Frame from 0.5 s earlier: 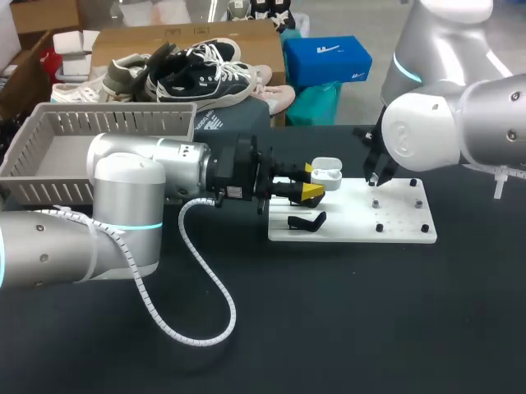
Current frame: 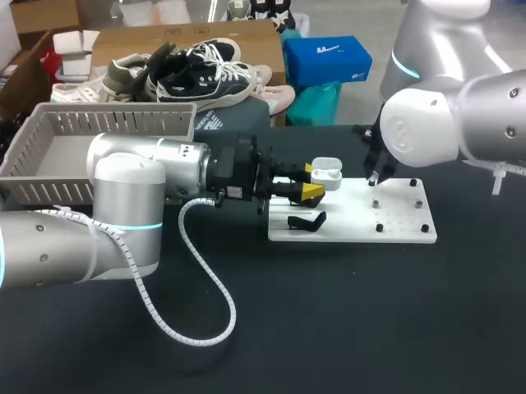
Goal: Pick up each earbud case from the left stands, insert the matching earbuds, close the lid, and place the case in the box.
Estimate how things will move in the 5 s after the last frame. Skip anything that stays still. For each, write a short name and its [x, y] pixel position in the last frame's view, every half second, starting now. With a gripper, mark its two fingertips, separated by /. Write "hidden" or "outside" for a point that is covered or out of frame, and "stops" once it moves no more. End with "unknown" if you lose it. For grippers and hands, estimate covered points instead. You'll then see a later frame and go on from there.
white earbud: [373, 177] [375, 156] [377, 135] [345, 143] [323, 153] [320, 154] [319, 159] [319, 163] [320, 165] [320, 168] [320, 171]
robot's right gripper: [372, 178]/[379, 181] [379, 161]/[386, 164] [375, 137]/[383, 139] [344, 146]/[352, 146] [318, 155]/[326, 154] [316, 157]/[325, 157] [318, 158]/[327, 158] [316, 165]/[324, 164] [316, 168]/[324, 167] [316, 169]/[324, 168] [315, 172]/[327, 171]

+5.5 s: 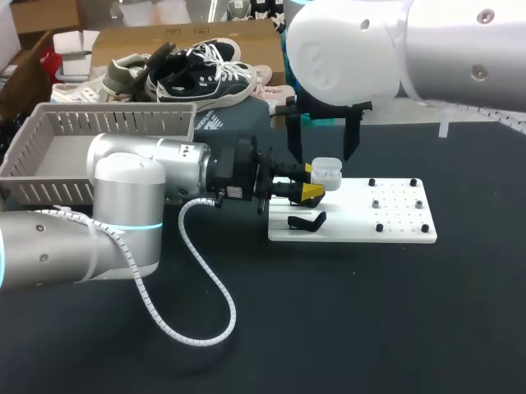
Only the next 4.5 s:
white earbud case: [326, 176] [326, 176] [326, 176] [322, 174] [312, 169] [301, 164] [277, 158] [232, 151] [187, 144] [159, 140]
robot's left gripper: [323, 177]/[322, 188] [323, 177]/[322, 188] [323, 177]/[322, 188] [323, 177]/[322, 188] [323, 177]/[322, 188] [317, 172]/[316, 183] [269, 160]/[269, 170] [204, 152]/[207, 159] [155, 147]/[162, 152] [150, 138]/[166, 145]
robot's right gripper: [305, 160]/[344, 158] [333, 138]/[384, 144] [334, 154]/[384, 159] [332, 161]/[383, 166] [333, 165]/[385, 170] [347, 151]/[401, 158] [355, 154]/[409, 162] stops

